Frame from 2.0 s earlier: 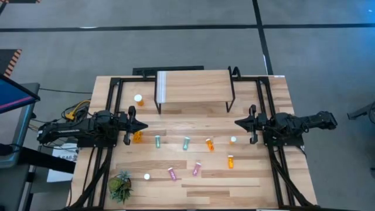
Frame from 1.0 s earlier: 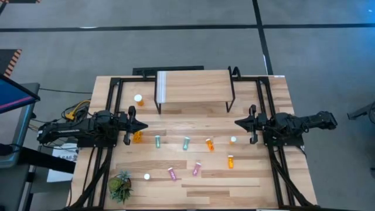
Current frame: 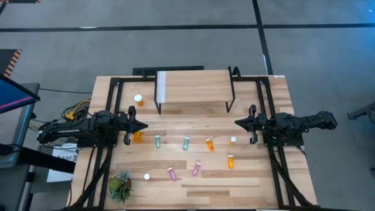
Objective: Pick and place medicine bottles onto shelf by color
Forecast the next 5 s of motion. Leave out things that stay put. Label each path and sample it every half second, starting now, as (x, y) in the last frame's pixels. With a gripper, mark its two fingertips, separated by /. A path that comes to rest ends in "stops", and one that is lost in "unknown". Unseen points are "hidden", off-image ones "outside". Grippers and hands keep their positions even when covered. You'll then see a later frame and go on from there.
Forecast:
robot's right gripper: (235, 123)/(235, 122) (234, 123)/(234, 122) (244, 114)/(244, 113) (249, 108)/(249, 107) (235, 113)/(235, 111) (233, 126)/(235, 119) (232, 132)/(234, 123) (232, 138)/(234, 129) (232, 142)/(234, 134) stops

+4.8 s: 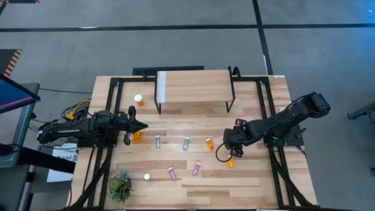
orange pill bottle with white cap: hidden hidden (234, 141) (234, 141) (234, 141) (233, 141) (231, 138) (228, 134) (223, 117) (222, 94) (222, 81)
robot's right gripper: (232, 143)/(234, 135) (232, 142)/(233, 135) (234, 141)/(236, 134) (235, 142)/(236, 136) (234, 144)/(235, 138) (233, 143)/(234, 139) (233, 143)/(234, 139) (228, 139)/(229, 135) (221, 119)/(222, 114) (222, 93)/(224, 89) (218, 81)/(220, 77)

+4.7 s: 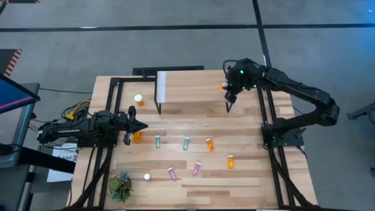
orange pill bottle with white cap: (223, 86) (222, 78) (221, 74) stops
robot's right gripper: (222, 87)/(225, 83) (219, 77)/(222, 73) (221, 76)/(224, 72) (220, 74)/(223, 71) (221, 75)/(224, 72) (220, 77)/(223, 74) (219, 76)/(223, 74) (219, 77)/(223, 74) (218, 77)/(223, 72) (223, 69)/(230, 65) (226, 95)/(230, 87)

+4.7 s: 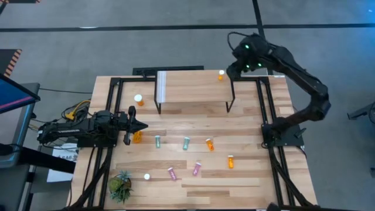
robot's left gripper: (148, 126)/(148, 126) (148, 126)/(148, 126) (148, 126)/(148, 126) (148, 126)/(148, 126) (142, 112)/(142, 112) (137, 109)/(137, 109) (137, 118)/(137, 118) (159, 126)/(159, 126) (171, 133)/(170, 135) stops
robot's right gripper: (226, 71)/(232, 66) (226, 116)/(228, 106) (221, 160)/(219, 149) (209, 166)/(208, 155) (207, 165)/(206, 153) (206, 164)/(205, 152) (203, 160)/(203, 148) (205, 159)/(204, 148) (222, 154)/(226, 146) (227, 160)/(232, 152) (228, 163)/(234, 156)

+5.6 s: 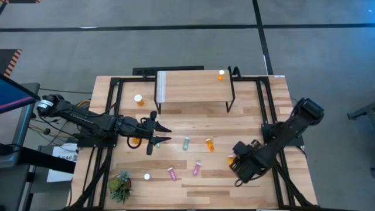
orange pill bottle with white cap: (231, 162) (231, 162) (231, 162) (231, 162) (231, 162) (231, 162) (226, 158) (213, 147) (207, 142) (204, 137) (204, 138)
robot's left gripper: (172, 132)/(171, 138) (172, 130)/(172, 136) (172, 130)/(172, 136) (172, 128)/(172, 134) (172, 128)/(172, 133) (172, 127)/(172, 133) (172, 128)/(172, 134) (171, 131)/(170, 137) (178, 133)/(176, 139) (194, 133)/(193, 139) (195, 135)/(194, 144)
robot's right gripper: (235, 157)/(242, 150) (235, 158)/(241, 153) (230, 164)/(236, 159) (228, 166)/(234, 161) (231, 167)/(236, 160) (235, 163)/(238, 159) (229, 159)/(231, 155) (212, 151)/(214, 147) (204, 146)/(206, 141) (201, 141)/(203, 136) (201, 142)/(203, 137)

